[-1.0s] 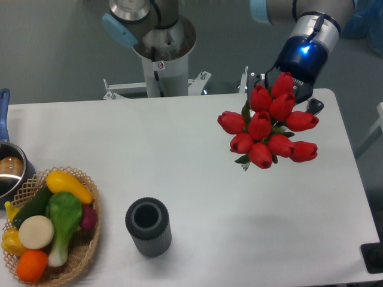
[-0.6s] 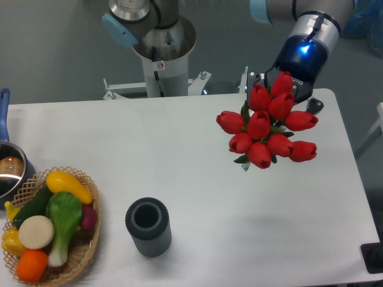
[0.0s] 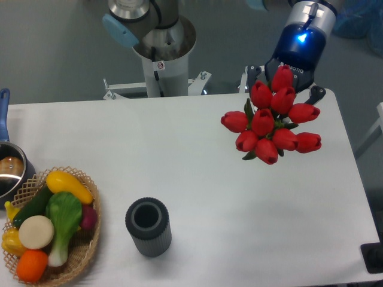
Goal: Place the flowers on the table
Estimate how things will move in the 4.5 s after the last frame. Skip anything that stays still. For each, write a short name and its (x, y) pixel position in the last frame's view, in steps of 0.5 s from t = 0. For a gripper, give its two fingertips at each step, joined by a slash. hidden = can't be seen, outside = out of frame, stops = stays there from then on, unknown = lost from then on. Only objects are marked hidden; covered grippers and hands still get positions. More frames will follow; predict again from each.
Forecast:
red tulip bouquet: (270, 120) (269, 124) (247, 146) (237, 160) (228, 173) (220, 183) (221, 190) stops
gripper: (277, 133)/(258, 126) (279, 131)/(259, 127) (258, 147)/(242, 142) (246, 162)/(233, 155) (235, 173)/(224, 165) (228, 182)/(217, 174) (229, 186)/(216, 175) (246, 191)/(219, 172) (261, 174)/(227, 161) (266, 127)/(229, 118)

